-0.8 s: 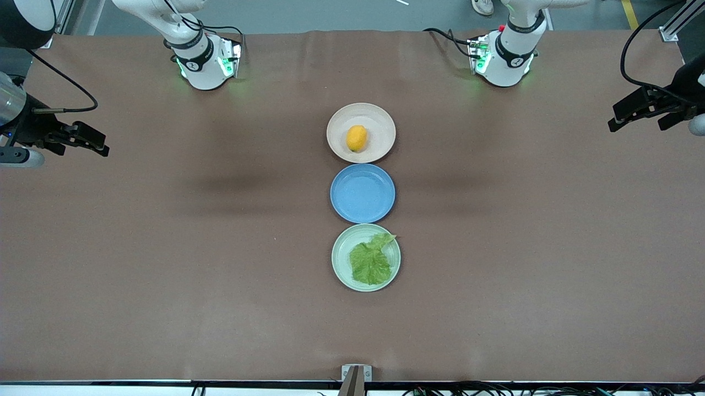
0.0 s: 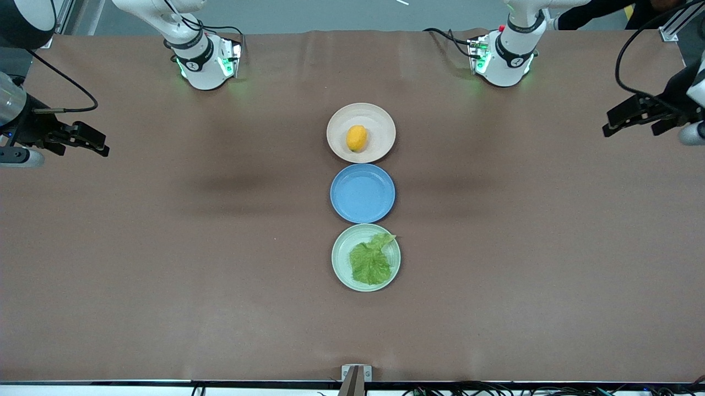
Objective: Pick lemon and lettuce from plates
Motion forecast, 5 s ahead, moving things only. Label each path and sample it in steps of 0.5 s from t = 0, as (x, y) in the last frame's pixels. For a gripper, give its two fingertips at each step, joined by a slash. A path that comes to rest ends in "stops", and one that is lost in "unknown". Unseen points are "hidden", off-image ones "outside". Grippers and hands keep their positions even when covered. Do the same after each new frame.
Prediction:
yellow lemon: (357, 137) (357, 137) (357, 137) (357, 137) (357, 137) (357, 137) (357, 138) (347, 142) (286, 168) (225, 193) (193, 216)
green lettuce leaf: (371, 260) (371, 260) (371, 260) (371, 260) (371, 260) (371, 260) (372, 261) (379, 265) (421, 250) (463, 235) (484, 220)
robot's left gripper: (604, 134)/(649, 133) (506, 182)/(545, 184) (428, 227)/(461, 224) (387, 261)/(414, 250) (373, 264)/(397, 255) (371, 260)/(388, 253) (376, 257)/(379, 256) (378, 263)/(378, 263) (426, 261)/(426, 260) (482, 237)/(483, 237) (491, 214)/(492, 214)
robot's right gripper: (66, 152)/(106, 153) (67, 153)/(106, 154) (100, 182)/(137, 180) (198, 160)/(232, 165) (301, 124)/(331, 132) (331, 128)/(357, 137) (343, 131)/(367, 141) (348, 134)/(366, 140) (333, 143)/(351, 150) (228, 178)/(250, 183) (174, 215)/(195, 217)

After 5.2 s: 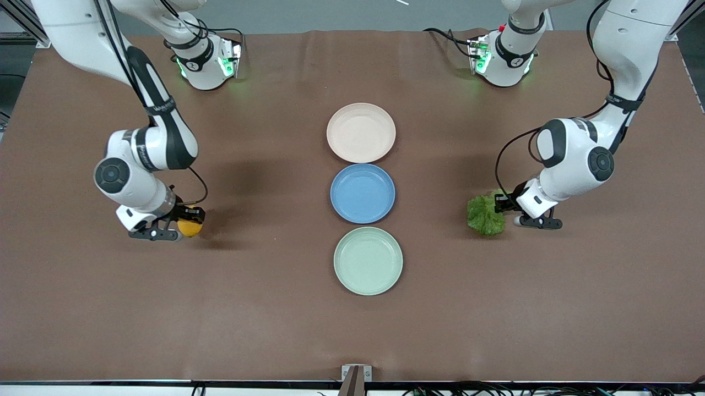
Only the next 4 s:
robot's left gripper: (496, 211)/(497, 211) (505, 212)/(509, 213) (519, 206)/(544, 210) (562, 173)/(602, 174) (589, 158)/(633, 158) (588, 158)/(631, 158) (588, 157)/(631, 157) (601, 151)/(646, 151) (608, 146)/(653, 145)
robot's right gripper: (180, 220)/(199, 221) (188, 220)/(207, 221) (167, 219)/(198, 219) (108, 202)/(147, 202) (72, 202)/(114, 203) (74, 192)/(113, 195) (71, 173)/(110, 175) (78, 155)/(118, 156) (76, 151)/(115, 153)

